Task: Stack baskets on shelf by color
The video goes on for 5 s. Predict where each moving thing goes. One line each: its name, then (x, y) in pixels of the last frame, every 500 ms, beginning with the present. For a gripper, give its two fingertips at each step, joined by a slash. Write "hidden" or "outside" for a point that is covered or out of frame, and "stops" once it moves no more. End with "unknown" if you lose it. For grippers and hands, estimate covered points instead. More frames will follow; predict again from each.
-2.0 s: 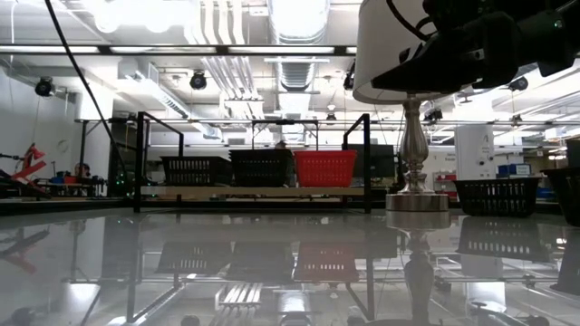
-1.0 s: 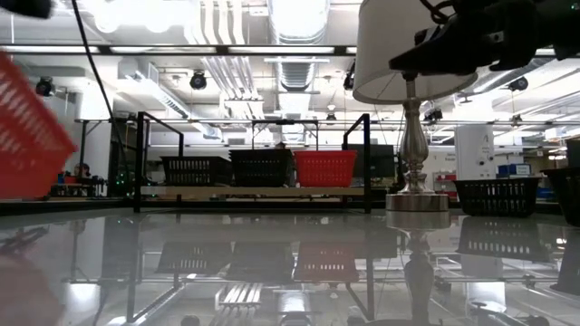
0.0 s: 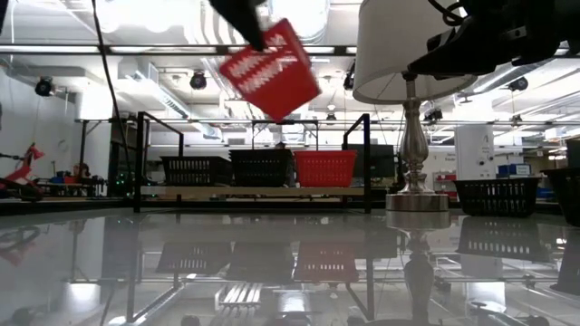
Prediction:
red plastic basket: (271, 70) (298, 85) (313, 100) (312, 115) (316, 124) (320, 133) (324, 142) stops
robot's left gripper: (260, 51)/(260, 51) (295, 71)/(295, 71) (309, 88)/(309, 88) (309, 104)/(309, 104) (309, 109)/(310, 109) (312, 107)/(314, 107) (313, 68)/(314, 68) (288, 1)/outside outside outside outside
robot's right gripper: (408, 65)/(408, 65) (409, 67)/(409, 67) (410, 68)/(409, 68) (411, 72)/(411, 72) (411, 72)/(411, 72) (411, 72)/(411, 72) (412, 75)/(412, 75) (380, 65)/(380, 65) (335, 70)/(335, 70) (319, 99)/(319, 99) (319, 107)/(319, 107)

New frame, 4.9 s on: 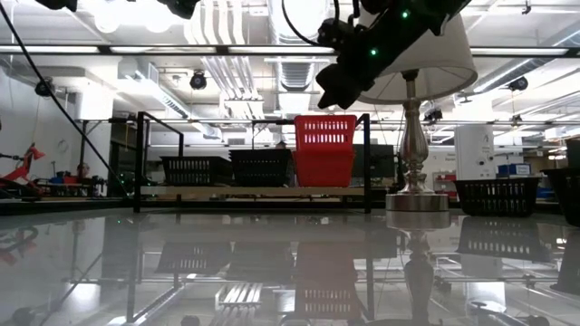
red plastic basket: (324, 142) (324, 154) (324, 164) stops
robot's left gripper: outside outside outside (241, 10)/(240, 8) (292, 95)/(292, 95) (297, 129)/(297, 129) (294, 133)/(294, 133) (293, 133)/(293, 133) (296, 145)/(296, 145) (302, 139)/(302, 139) (288, 50)/(288, 50)
robot's right gripper: (318, 106)/(318, 106) (322, 121)/(322, 121) (310, 115)/(310, 115) (359, 144)/(359, 144) (399, 99)/(399, 99) (424, 94)/(424, 94) (425, 102)/(425, 102) (425, 102)/(425, 102) (425, 102)/(425, 102) (425, 102)/(425, 102) (373, 59)/(373, 59)

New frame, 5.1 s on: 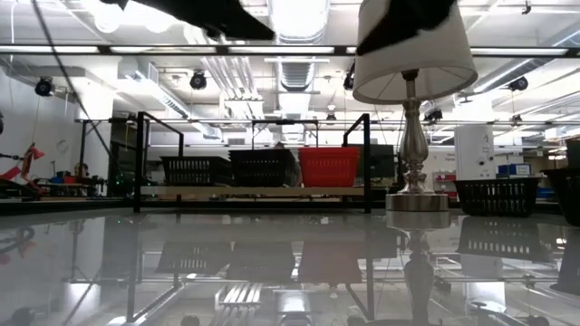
robot's left gripper: (274, 37)/(274, 37) (223, 13)/(223, 13) (211, 11)/(211, 11) stops
robot's right gripper: (355, 53)/(355, 53) (274, 37)/(274, 37) (288, 94)/(288, 94) (301, 138)/(301, 138) (307, 157)/(307, 157) (297, 155)/(297, 155) (324, 151)/(324, 151) (325, 143)/(325, 143) (313, 147)/(313, 147) (303, 154)/(303, 154) (297, 146)/(297, 146)

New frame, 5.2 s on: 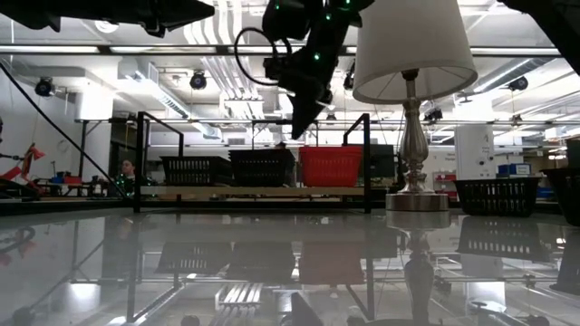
robot's left gripper: (214, 12)/(214, 12) (239, 70)/(239, 70) (226, 130)/(226, 130) (229, 145)/(229, 145) (228, 147)/(228, 147) (225, 141)/(225, 141) (226, 151)/(226, 151) (227, 152)/(227, 152) (232, 150)/(232, 150) (216, 139)/(216, 139) (268, 131)/(268, 131)
robot's right gripper: (291, 138)/(291, 138) (319, 98)/(319, 98) (373, 66)/(373, 66) (384, 79)/(384, 79) stops

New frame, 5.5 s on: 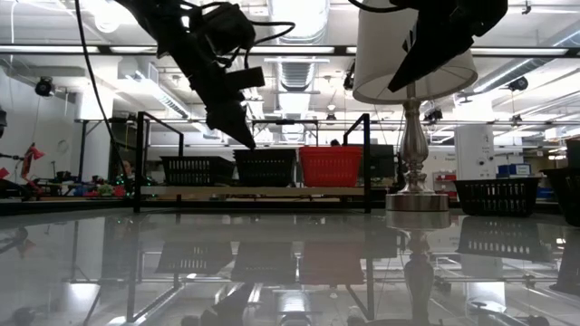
black plastic basket: (497, 197) (497, 197) (497, 197) (497, 197) (497, 197) (497, 197) (496, 197) (487, 191) (441, 158) (328, 104) (260, 83)
robot's left gripper: (252, 146)/(252, 146) (257, 116)/(257, 116) (209, 136)/(209, 136) (216, 153)/(216, 153) (231, 97)/(231, 97) (233, 45)/(233, 45) (230, 50)/(230, 50) (225, 41)/(225, 41) (202, 33)/(202, 33) (196, 20)/(196, 20) (183, 2)/(183, 2)
robot's right gripper: (388, 89)/(388, 89) (389, 93)/(389, 93) (395, 97)/(395, 97) (395, 97)/(395, 97) (454, 140)/(455, 140) (477, 169)/(486, 164) (499, 192)/(506, 183) (498, 188)/(498, 187) (470, 130)/(470, 130) (342, 63)/(342, 63) (269, 65)/(269, 65)

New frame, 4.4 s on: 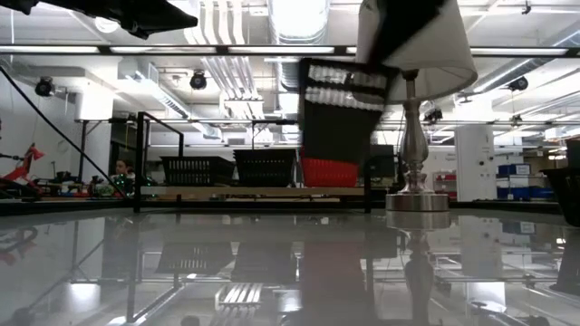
black plastic basket: (343, 110) (264, 80) (243, 98) (223, 117) (202, 136) (202, 142) (200, 153) (199, 162) (199, 166) stops
robot's left gripper: (197, 22)/(197, 22) (187, 12)/(187, 12) outside outside outside outside outside outside outside (185, 90)/(185, 90) (192, 157)/(192, 157)
robot's right gripper: (369, 77)/(369, 77) (278, 56)/(278, 56) (241, 90)/(241, 90) (213, 100)/(214, 100) (206, 122)/(206, 122) (205, 126)/(209, 122) (205, 130)/(208, 128) (204, 134)/(210, 129) (247, 116)/(248, 115) (319, 79)/(319, 79) (359, 99)/(359, 99)

